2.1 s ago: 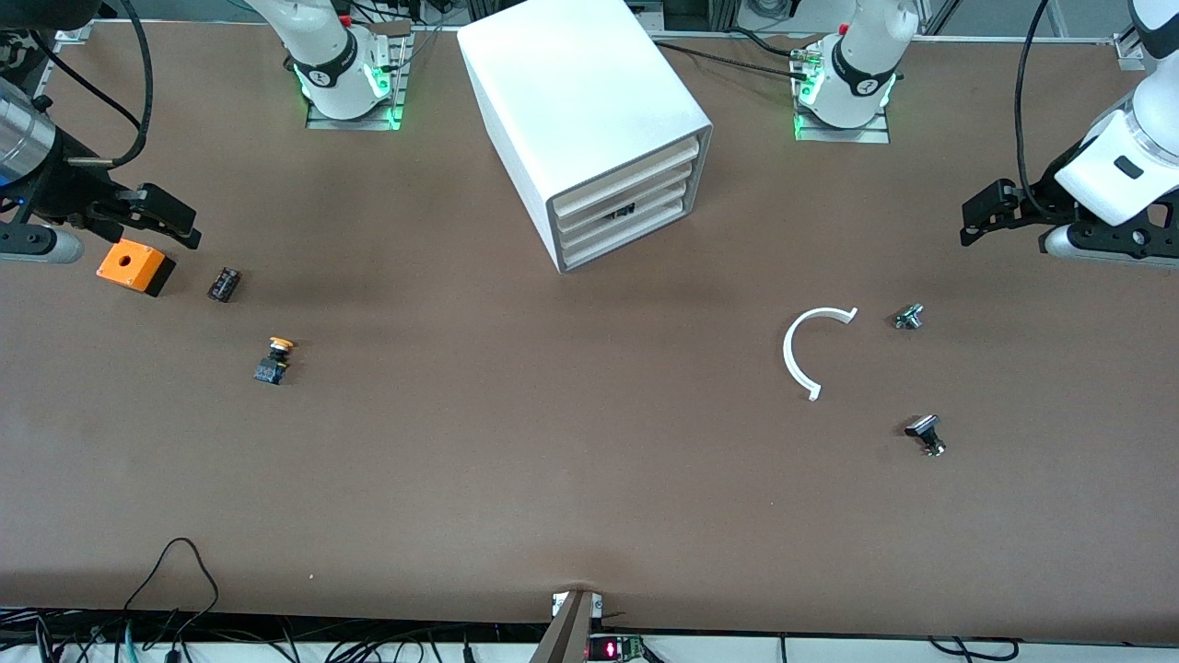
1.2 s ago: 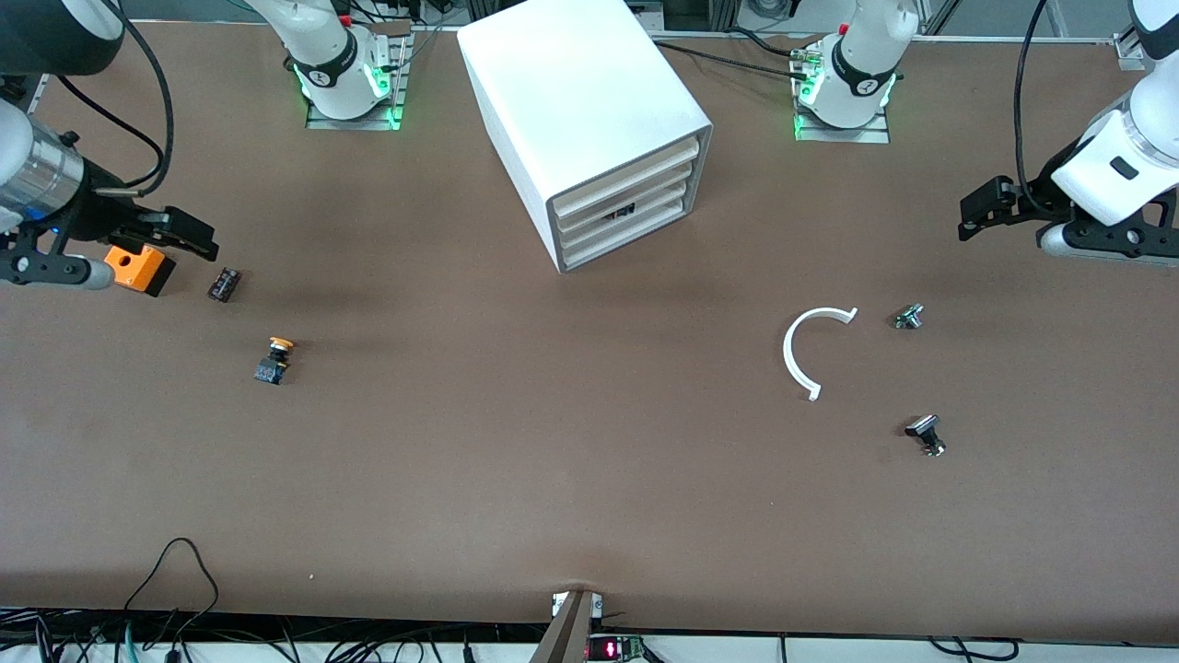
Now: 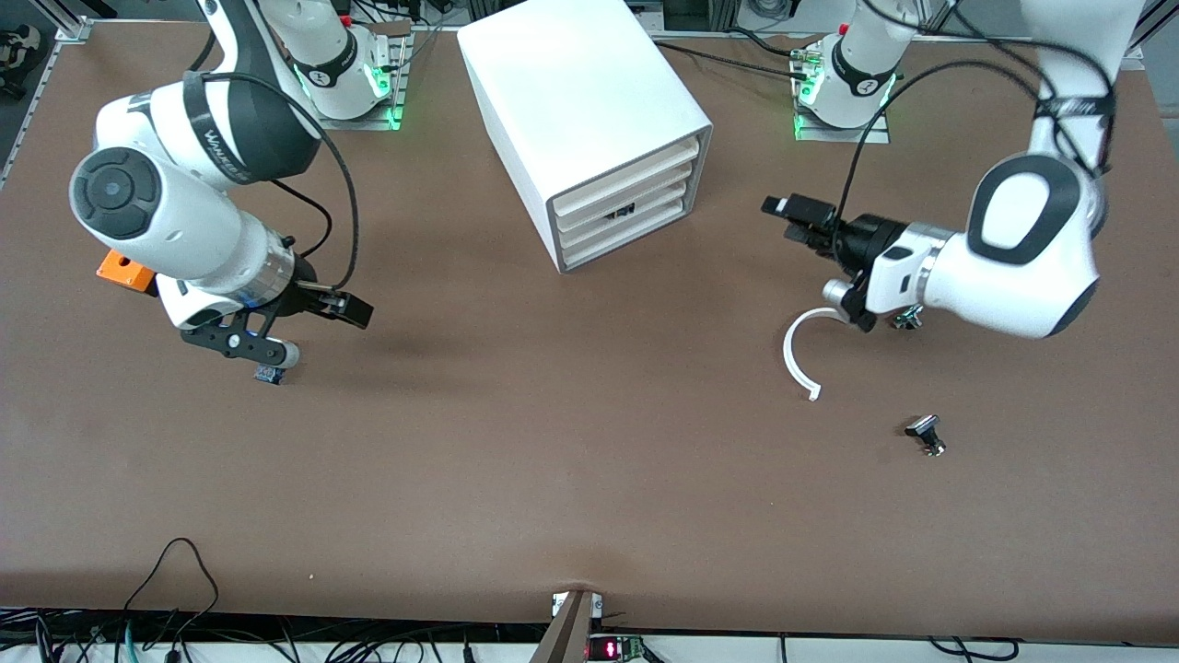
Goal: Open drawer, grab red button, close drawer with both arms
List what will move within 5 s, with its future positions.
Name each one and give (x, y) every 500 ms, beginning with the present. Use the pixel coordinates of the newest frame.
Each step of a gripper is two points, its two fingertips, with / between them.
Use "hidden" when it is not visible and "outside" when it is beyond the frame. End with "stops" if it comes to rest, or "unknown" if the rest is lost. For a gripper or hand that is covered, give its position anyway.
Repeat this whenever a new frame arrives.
white drawer: (601, 151) (601, 151) (601, 151) (601, 151) (601, 151) (602, 153) (619, 185) (633, 212) (641, 226) stops
red push button: hidden hidden hidden hidden hidden hidden (630, 239) (636, 248) (646, 262) stops
robot's left gripper: (762, 205)/(783, 230) (718, 223)/(724, 248) (686, 212)/(684, 235) (667, 189)/(662, 209) (655, 179)/(652, 194) (651, 184)/(651, 188) (665, 216)/(665, 220) (696, 256)/(695, 259) (704, 267)/(704, 275) (739, 294)/(750, 306) (762, 311)/(798, 317)
robot's right gripper: (305, 307)/(363, 323) (342, 312)/(398, 332) (396, 308)/(448, 335) (427, 305)/(476, 337) (444, 305)/(491, 340) (462, 297)/(508, 335) (481, 296)/(525, 336) (527, 291)/(568, 333) (581, 281)/(620, 323) (607, 271)/(641, 312) (619, 262)/(649, 304)

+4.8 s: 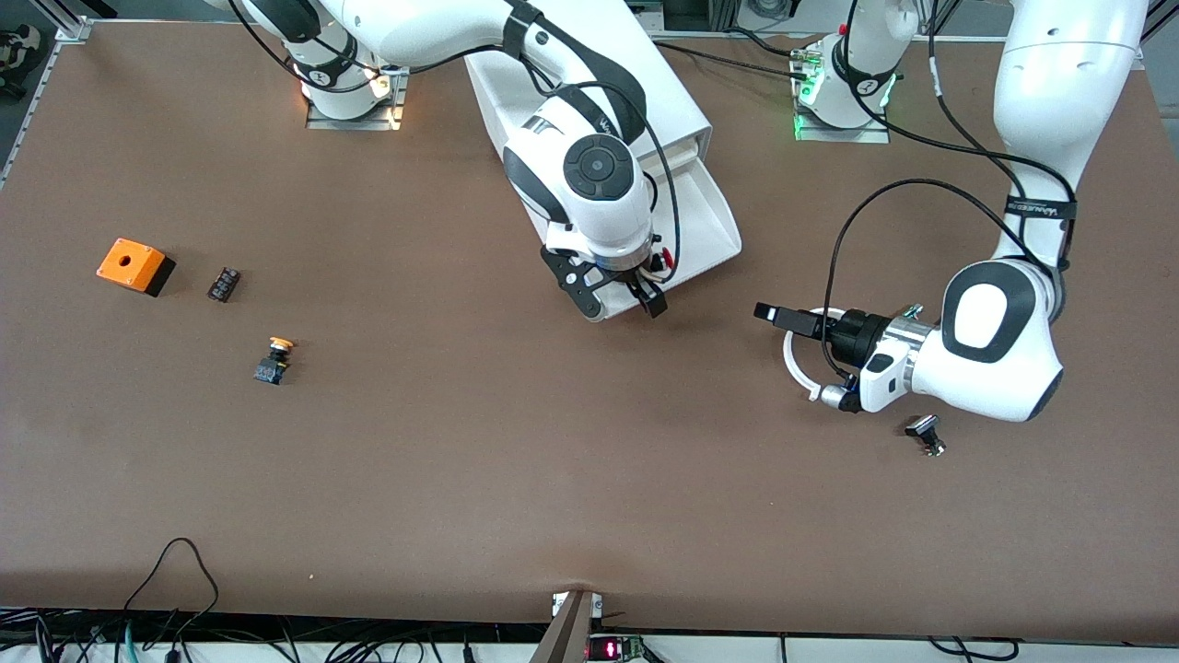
white drawer: (643, 228) (643, 228) (643, 228) (643, 228) (643, 228) (643, 228) (643, 228) (628, 203) (609, 172) (602, 154) (601, 151)
red push button: (648, 265) (648, 265) (650, 261) (653, 256) (641, 253) (563, 281) (459, 321) (366, 364) (321, 383) (329, 382) (335, 385)
robot's left gripper: (755, 309)/(781, 315) (776, 311)/(823, 317) (758, 311)/(812, 303) (755, 312)/(809, 299) (761, 317)/(814, 304) (730, 331)/(780, 311) (677, 303)/(723, 281) (651, 268)/(698, 247) (632, 247)/(679, 229) (617, 225)/(664, 210) (610, 216)/(658, 202)
robot's right gripper: (616, 265)/(648, 307) (621, 257)/(651, 299) (625, 249)/(653, 287) (632, 256)/(646, 274) (628, 246)/(644, 263) (540, 290)/(563, 302) (434, 334)/(461, 339) (341, 383)/(367, 383) (307, 393)/(330, 391) (308, 388)/(338, 386) (284, 397)/(336, 392)

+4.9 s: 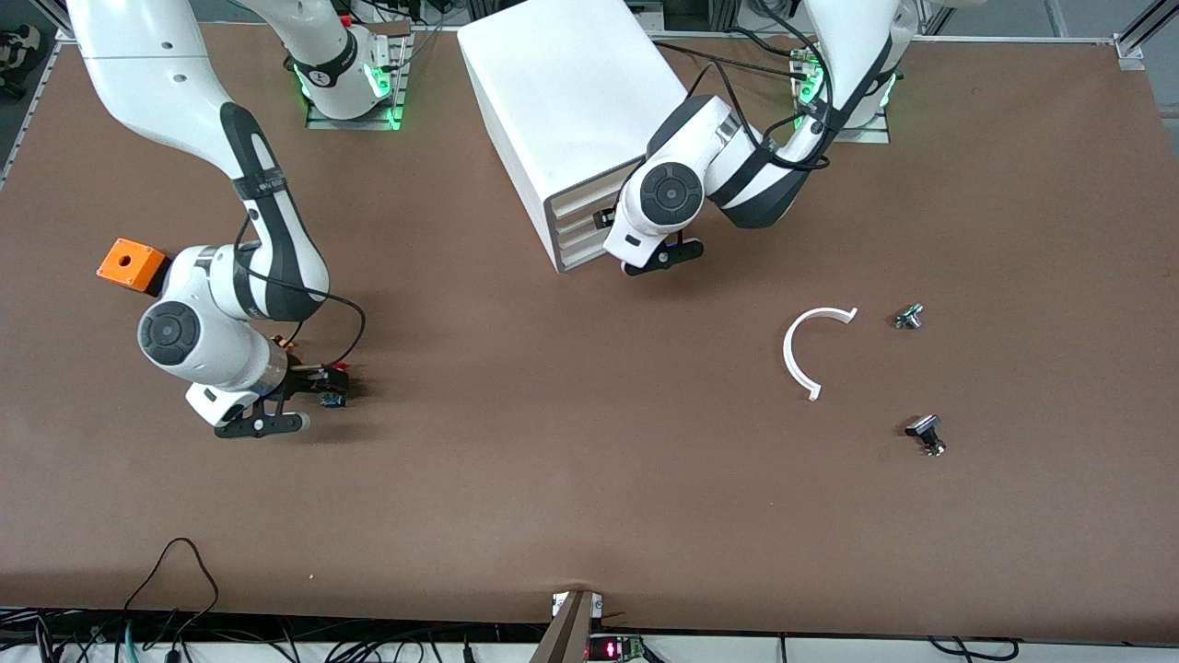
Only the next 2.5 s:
robot's left gripper: (610, 217)/(658, 202) (620, 230)/(668, 214) (694, 275)/(750, 261) (839, 284)/(906, 289) (986, 247)/(1064, 258) (983, 239)/(1059, 250)
robot's right gripper: (287, 395)/(338, 391) (247, 398)/(305, 392) (182, 351)/(242, 349) (146, 289)/(212, 290) (138, 243)/(206, 250) (127, 234)/(198, 242)

